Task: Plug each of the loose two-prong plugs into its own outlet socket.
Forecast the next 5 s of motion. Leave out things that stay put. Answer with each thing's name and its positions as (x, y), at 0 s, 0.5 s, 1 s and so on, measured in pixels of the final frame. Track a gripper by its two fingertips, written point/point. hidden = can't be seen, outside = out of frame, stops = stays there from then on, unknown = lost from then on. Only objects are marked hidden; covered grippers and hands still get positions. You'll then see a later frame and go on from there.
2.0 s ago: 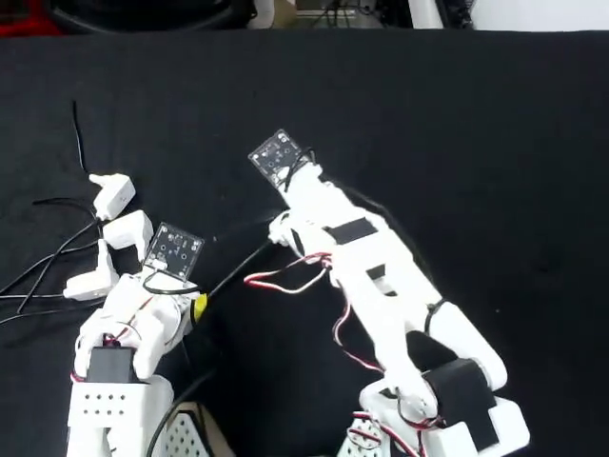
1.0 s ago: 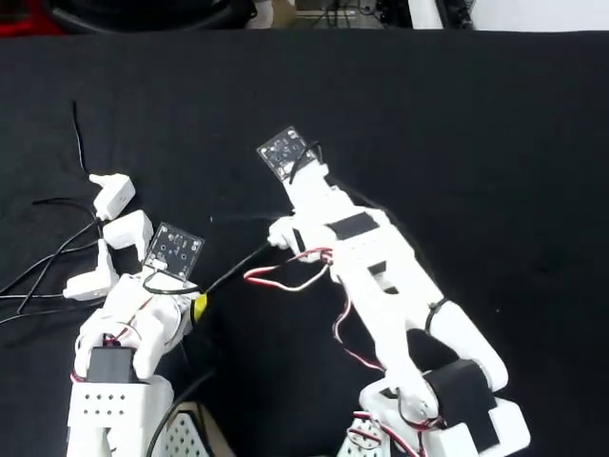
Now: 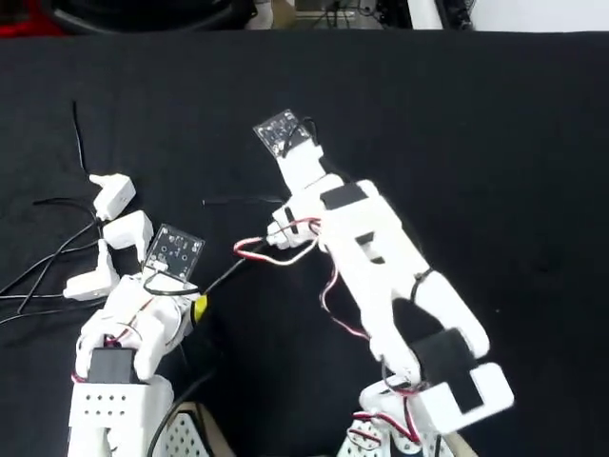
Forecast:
white two-prong plug: (289, 222) (292, 215) (293, 214) (293, 214) (293, 214) (294, 212) (295, 210) (295, 210) (296, 211) (296, 213) (297, 216)
right gripper: (283, 229)/(300, 219) (285, 224)/(303, 213) (285, 223)/(303, 212) (285, 222)/(303, 212) (286, 221)/(303, 211) (286, 219)/(303, 209) (286, 217)/(303, 207) (287, 217)/(304, 207) (287, 218)/(304, 208) (288, 219)/(305, 210) (288, 223)/(305, 213)

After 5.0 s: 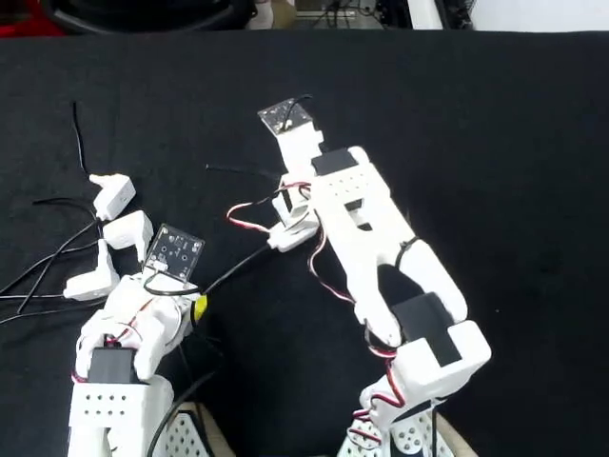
left gripper: (195, 295)/(205, 299) (195, 295)/(205, 299) (195, 295)/(205, 299) (195, 295)/(205, 299) (195, 295)/(205, 299) (190, 297)/(199, 301) (181, 300)/(190, 304) stops
right gripper: (288, 223)/(305, 213) (288, 228)/(304, 217) (287, 232)/(305, 219) (301, 245)/(319, 233) (323, 264)/(341, 253) (343, 283)/(360, 273) (362, 300)/(378, 292) (369, 322)/(384, 315) stops

